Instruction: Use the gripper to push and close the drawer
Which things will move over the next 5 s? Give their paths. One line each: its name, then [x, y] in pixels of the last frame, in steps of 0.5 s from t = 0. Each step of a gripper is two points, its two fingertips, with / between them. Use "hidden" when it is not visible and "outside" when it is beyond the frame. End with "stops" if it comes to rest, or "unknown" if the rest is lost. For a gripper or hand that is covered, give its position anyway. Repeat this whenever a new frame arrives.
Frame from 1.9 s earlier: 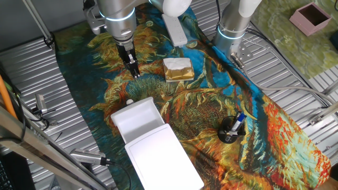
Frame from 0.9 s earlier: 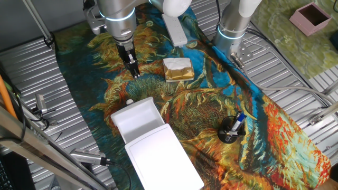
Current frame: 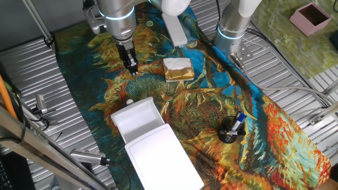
black two-finger gripper: [134, 75]/[136, 74] [132, 71]/[134, 70] [132, 70]/[134, 69] [132, 70]/[134, 69] [132, 70]/[134, 69] [131, 69]/[133, 68] [128, 69]/[130, 68] [114, 69]/[116, 68] [104, 73]/[106, 72] [107, 84]/[109, 83] [108, 95]/[110, 94]

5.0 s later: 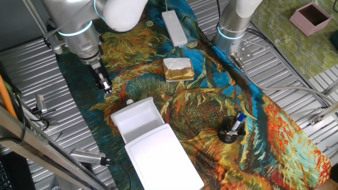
white plastic drawer: [145, 134] [145, 134] [145, 134] [145, 134] [145, 134] [145, 134] [145, 134] [146, 137] [148, 143] [151, 149] [155, 155]
black two-finger gripper: [108, 95]/[110, 94] [112, 103]/[114, 102] [115, 108]/[117, 107] [116, 109]/[118, 108] [117, 110]/[119, 109] [117, 109]/[119, 108] [118, 109]/[120, 108] [118, 114]/[120, 113] [119, 121]/[121, 120] [121, 128]/[123, 127] [124, 134]/[126, 132]

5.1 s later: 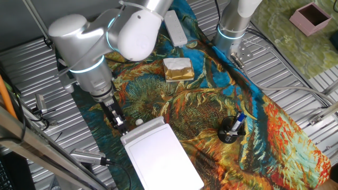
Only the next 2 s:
white plastic drawer: [155, 156] [158, 160] [159, 161] [159, 163] [160, 164]

